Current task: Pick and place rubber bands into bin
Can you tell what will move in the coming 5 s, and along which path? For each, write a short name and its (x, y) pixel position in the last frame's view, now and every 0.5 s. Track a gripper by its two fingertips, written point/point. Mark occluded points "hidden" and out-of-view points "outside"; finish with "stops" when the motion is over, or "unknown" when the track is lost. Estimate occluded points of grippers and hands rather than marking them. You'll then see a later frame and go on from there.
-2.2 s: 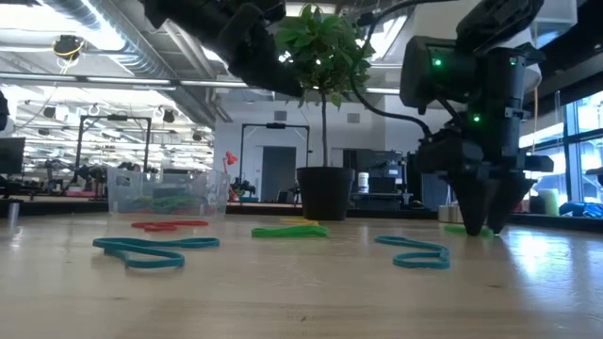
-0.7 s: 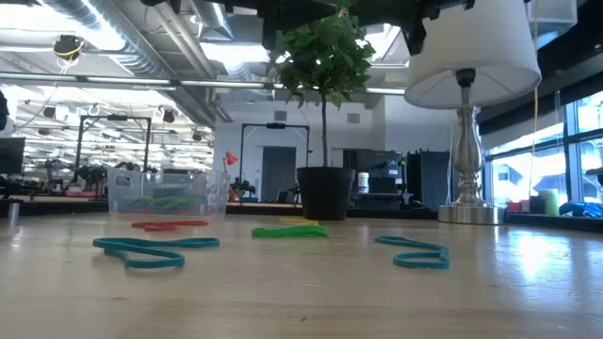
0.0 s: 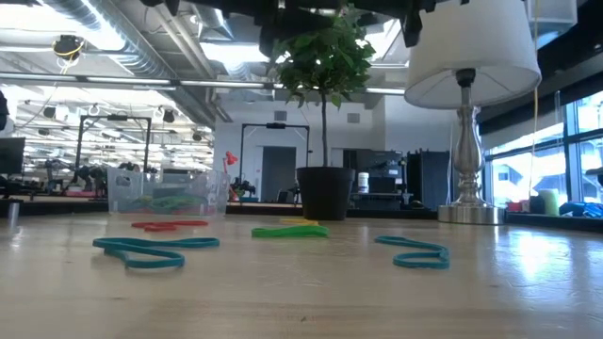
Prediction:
green rubber band: (343, 9) (341, 9) (340, 10) (338, 21) (229, 79) (186, 138) (149, 189) (144, 201) stops
robot's left gripper: (333, 23)/(339, 7) (335, 8)/outside (337, 1)/outside (331, 13)/(331, 13) (231, 79)/(231, 79) (161, 146)/(161, 146) (149, 170)/(153, 171) (152, 152)/(157, 151) (180, 126)/(180, 126) (174, 180)/(182, 180) (159, 215)/(173, 224)
robot's right gripper: outside (345, 8)/(345, 8) (344, 8)/(345, 9) (346, 18)/(347, 27) (348, 26)/(350, 39) (347, 26)/(350, 40) (355, 47)/(359, 60) (426, 108)/(426, 108) (545, 128)/(545, 129) outside outside

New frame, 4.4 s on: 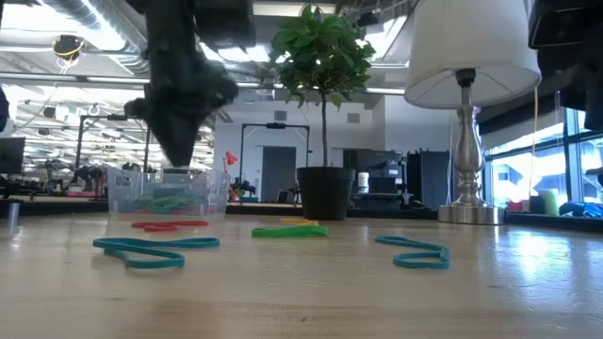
red rubber band: (169, 225) (169, 225) (169, 225) (178, 198) (198, 122) (162, 153) (149, 186) (145, 195) (141, 202) stops
robot's left gripper: (180, 166)/(185, 166) (159, 210)/(174, 218) (158, 232)/(165, 237) (196, 201)/(196, 201) (199, 111)/(199, 111) (156, 156)/(156, 156) (149, 167)/(153, 168) (175, 151)/(184, 146) (214, 108)/(223, 100) (240, 84)/(243, 72) (216, 107)/(212, 97)
robot's right gripper: (598, 126)/(597, 127) outside outside (587, 111)/(586, 112) (511, 96)/(511, 97) (466, 83)/(466, 84) (453, 78)/(454, 79) (454, 78)/(454, 79) (456, 82)/(456, 83) (461, 86)/(461, 86) (414, 77)/(414, 77)

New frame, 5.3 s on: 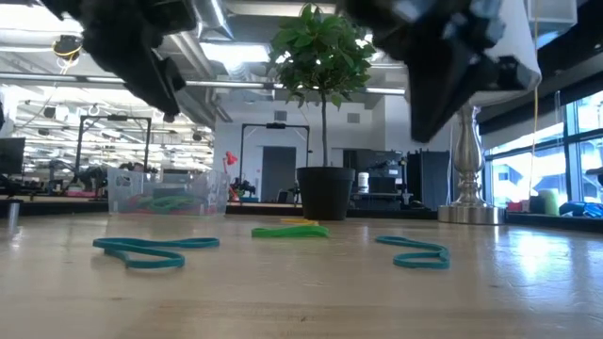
teal rubber band: (416, 252) (416, 252) (416, 252) (408, 239) (367, 191) (328, 119) (312, 81) (305, 72) (290, 84) (223, 125) (196, 169)
robot's left gripper: (179, 115)/(169, 104) (145, 69)/(128, 50) (150, 68)/(133, 50) (178, 69)/(167, 55) (198, 76)/(195, 68) (243, 30)/(241, 15) (295, 41)/(302, 17) (303, 49)/(306, 38) (302, 44)/(303, 44) (232, 93)/(232, 92) (206, 139)/(206, 139)
robot's right gripper: (416, 140)/(417, 141) (381, 211)/(401, 212) (396, 250)/(410, 249) (392, 219)/(394, 219) (359, 135)/(360, 135) (323, 68)/(323, 68) (289, 23)/(289, 23) (286, 18)/(286, 18) (290, 26)/(294, 38) (308, 45)/(315, 63) (296, 46)/(307, 62)

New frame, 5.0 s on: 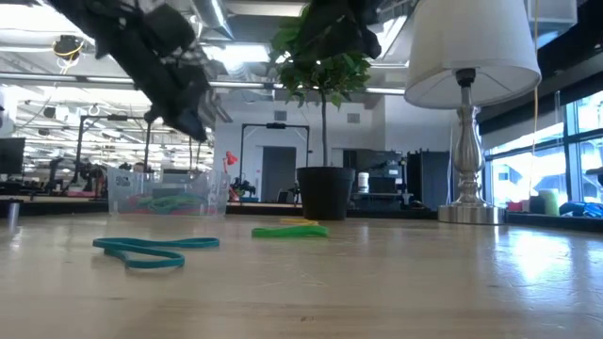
teal rubber band: (196, 169) (188, 187) (180, 202) stops
green rubber band: (290, 232) (290, 232) (290, 232) (290, 232) (290, 232) (290, 232) (290, 232) (237, 158) (197, 153) (188, 200) (187, 202)
robot's left gripper: (206, 139)/(206, 139) (207, 163)/(211, 161) (197, 143)/(202, 142) (205, 136)/(207, 135) (257, 89)/(259, 86) (312, 178)/(318, 178) (296, 238)/(298, 241) (243, 158)/(243, 158) (203, 155)/(203, 155) (201, 176)/(206, 177) (223, 144)/(226, 144)
robot's right gripper: (296, 46)/(307, 62) (295, 52)/(309, 67) (350, 95)/(364, 102) (478, 184)/(481, 184) (533, 175)/(532, 178) (528, 154)/(527, 158) (520, 147)/(519, 153) (475, 108)/(474, 116) (461, 138)/(462, 144) (451, 150)/(453, 156) (486, 178)/(488, 182)

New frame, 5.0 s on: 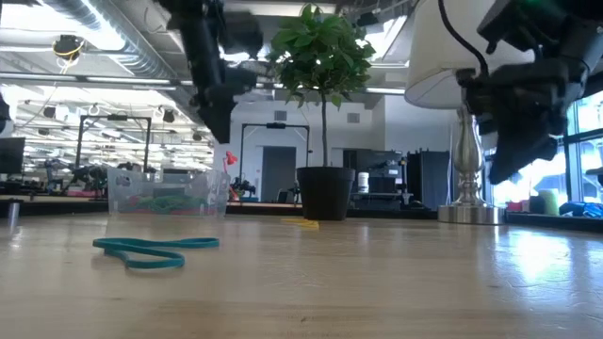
yellow rubber band: (301, 223) (301, 223) (301, 223) (301, 223) (301, 223) (280, 178) (240, 130) (195, 179) (191, 197) stops
robot's left gripper: (223, 144)/(226, 144) (272, 125)/(278, 124) (313, 194)/(332, 192) (306, 210)/(330, 210) (305, 236)/(318, 237) (316, 168)/(317, 168) (230, 95)/(230, 95) (207, 150)/(207, 150) (207, 157)/(208, 158) (238, 126)/(238, 126) (269, 88)/(269, 88)
robot's right gripper: (486, 178)/(488, 182) (505, 189)/(503, 191) (516, 190)/(511, 192) (533, 190)/(527, 192) (534, 190)/(527, 192) (523, 185)/(517, 187) (452, 146)/(449, 150) (425, 129)/(426, 134) (425, 130)/(427, 135) (427, 132)/(428, 137) (431, 129)/(429, 132)

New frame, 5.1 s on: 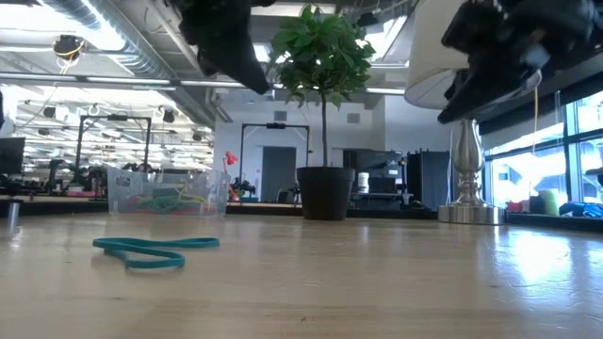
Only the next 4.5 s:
robot's left gripper: (265, 91)/(265, 91) (234, 107)/(234, 107) (216, 114)/(216, 113) (217, 112)/(217, 112) (218, 112)/(218, 112) (284, 73)/(284, 70) outside outside outside outside
robot's right gripper: (440, 121)/(437, 124) (575, 106)/(574, 107) outside outside outside outside outside outside outside outside

